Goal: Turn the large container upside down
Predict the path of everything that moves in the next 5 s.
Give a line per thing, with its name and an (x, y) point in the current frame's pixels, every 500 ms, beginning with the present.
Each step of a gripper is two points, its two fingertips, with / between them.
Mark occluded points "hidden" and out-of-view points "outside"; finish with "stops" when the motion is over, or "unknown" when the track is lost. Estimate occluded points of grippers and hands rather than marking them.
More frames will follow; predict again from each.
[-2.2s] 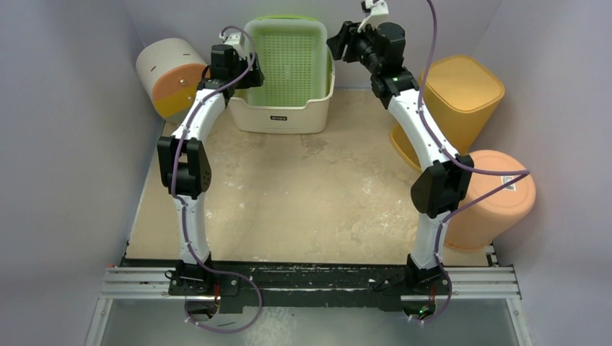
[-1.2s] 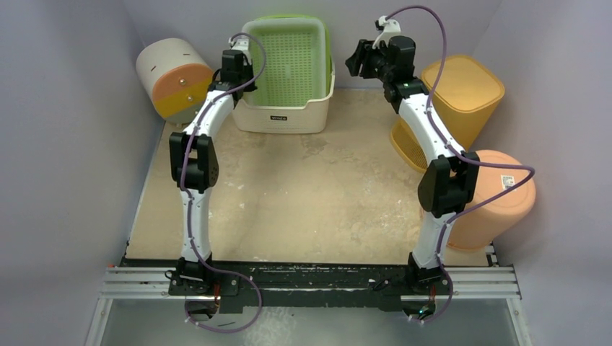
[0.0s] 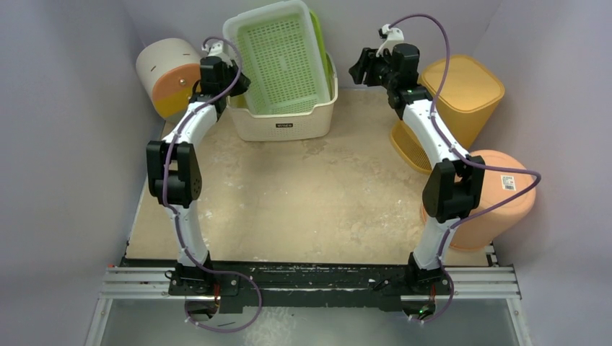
white perforated basket: (279, 63) (262, 31) (259, 31) (270, 63) (261, 123) (280, 154) (292, 175) (317, 190) (320, 182) (284, 155) (284, 165)
robot's left gripper: (246, 81)/(249, 80) (223, 41)/(225, 39) (213, 25)/(216, 24) (224, 70)/(226, 69) (220, 129)/(223, 129) (240, 145)/(243, 146) (268, 155)/(270, 157) (305, 165)/(307, 167) (323, 160)/(324, 163) (280, 128)/(282, 130) (285, 144)/(286, 146)
robot's right gripper: (350, 70)/(365, 69) (350, 72)/(364, 71) (355, 63)/(371, 62) (377, 47)/(396, 48) (391, 46)/(410, 51) (396, 59)/(415, 65) (394, 72)/(412, 78) (397, 71)/(416, 78) (404, 69)/(425, 76) stops

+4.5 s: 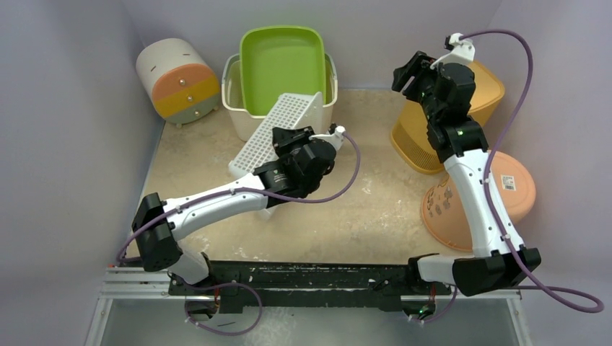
white perforated basket: (279, 153) (285, 166) (298, 170) (300, 174) (303, 179) (305, 186) (304, 188) (303, 188) (306, 188) (326, 186) (362, 189)
robot's left gripper: (278, 128)/(280, 130) (288, 145)/(289, 147) (309, 158)/(310, 160) (319, 167)/(320, 169) (331, 183)/(336, 191) (339, 191)/(346, 202) (318, 147)/(336, 158) (252, 137)/(273, 140) (267, 170)/(285, 174) (300, 173)/(317, 178) (336, 167)/(353, 171)
robot's right gripper: (397, 70)/(418, 76) (401, 68)/(422, 74) (401, 69)/(422, 76) (401, 73)/(422, 79) (405, 74)/(427, 80) (406, 77)/(427, 84) (401, 77)/(431, 86) (397, 83)/(428, 91) (396, 87)/(427, 94) (398, 82)/(429, 89) (402, 81)/(435, 88)

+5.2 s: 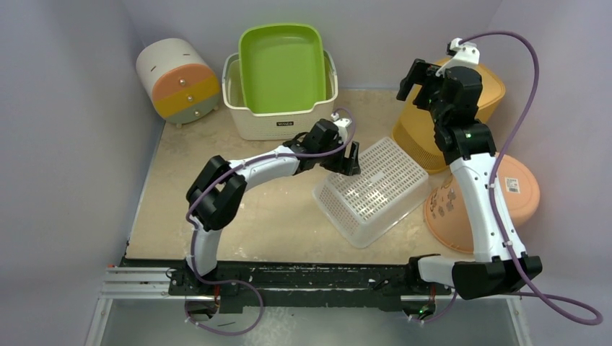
green plastic tub: (282, 73) (282, 73) (282, 73) (282, 73) (282, 73) (280, 71) (272, 66) (256, 52) (244, 42) (227, 43) (270, 99)
robot's left gripper: (343, 167)/(360, 173) (330, 153)/(350, 162) (277, 74)/(301, 77) (303, 72)/(322, 71) (311, 69)/(328, 66) (317, 78)/(326, 78) (314, 76)/(315, 76) (291, 51)/(293, 51) (279, 35)/(281, 35) (251, 17)/(253, 17) (277, 100)/(278, 100)
robot's right gripper: (404, 81)/(437, 88) (404, 81)/(437, 88) (399, 78)/(431, 85) (400, 72)/(431, 79) (409, 69)/(438, 77) (420, 68)/(448, 77) (418, 72)/(446, 80) (419, 78)/(447, 87) (419, 79)/(447, 88) (421, 81)/(450, 90) (419, 87)/(446, 98)

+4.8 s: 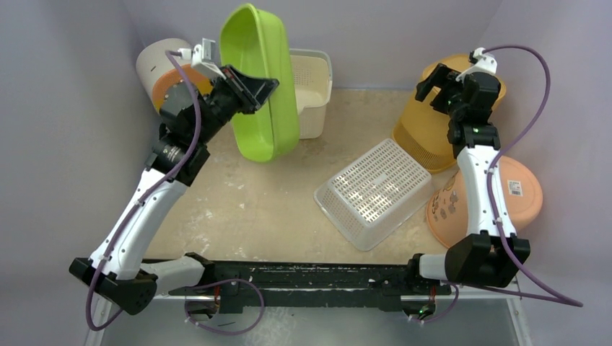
white perforated basket: (375, 192) (375, 192) (375, 192) (375, 192) (383, 178) stops
green plastic tub: (260, 83) (293, 134) (302, 181) (298, 194) (301, 182) (294, 189) (285, 205) stops
yellow bin: (448, 112) (448, 112) (448, 112) (449, 112) (456, 103) (456, 99) stops
robot's left gripper: (275, 79)/(276, 79) (291, 128)/(291, 128) (295, 168)/(295, 167) (276, 181)/(275, 181) (271, 182)/(271, 181) (247, 210)/(248, 208) (233, 229)/(238, 226) (247, 142)/(266, 141) (283, 100)/(298, 108) (278, 102)/(289, 112) (278, 114)/(287, 124)
robot's right gripper: (420, 85)/(448, 95) (418, 91)/(445, 102) (417, 92)/(444, 103) (417, 93)/(444, 103) (414, 99)/(441, 109) (412, 102)/(439, 112) (410, 105)/(436, 115) (397, 104)/(424, 111) (392, 97)/(418, 103) (390, 100)/(416, 106) (387, 103)/(412, 110)

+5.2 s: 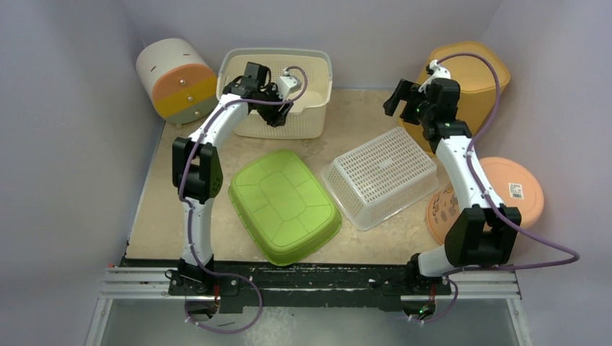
large cream laundry basket: (274, 93) (266, 95) (263, 98) (258, 98) (252, 97) (266, 91) (286, 83) (307, 75) (316, 68) (321, 80) (343, 73)
robot's left gripper: (278, 115)/(285, 124) (292, 119)/(293, 121) (291, 120)/(293, 121) (291, 117)/(292, 118) (285, 106)/(287, 107) (289, 72)/(292, 73) (299, 48)/(301, 48) (312, 52)/(313, 51) (299, 28)/(298, 27) (301, 60)/(300, 59) (314, 54)/(312, 54)
robot's right gripper: (386, 104)/(411, 111) (383, 108)/(408, 115) (383, 108)/(408, 115) (383, 108)/(408, 115) (385, 106)/(409, 113) (387, 104)/(412, 111) (392, 101)/(418, 109) (395, 105)/(422, 114) (402, 106)/(430, 115) (410, 104)/(440, 114) (413, 105)/(443, 115)

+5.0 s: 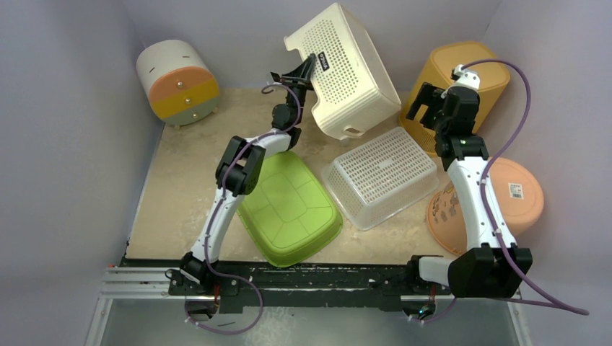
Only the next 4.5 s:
green plastic tub: (286, 207) (278, 214) (267, 221) stops
large cream laundry basket: (344, 73) (336, 84) (321, 95) (315, 97) (317, 100) (320, 105) stops
robot's left gripper: (314, 54)/(313, 54) (309, 74)/(308, 73) (286, 82)/(284, 81) (284, 86)/(278, 79) (280, 96)/(277, 87) (278, 111)/(278, 102) (269, 106)/(274, 98) (249, 94)/(262, 87) (253, 102)/(271, 100) (246, 121)/(265, 120)
robot's right gripper: (413, 105)/(443, 115) (413, 105)/(442, 115) (409, 106)/(437, 115) (408, 107)/(436, 116) (408, 107)/(436, 116) (408, 107)/(436, 116) (406, 107)/(434, 116) (380, 102)/(408, 105) (344, 109)/(372, 107) (351, 117)/(380, 119)

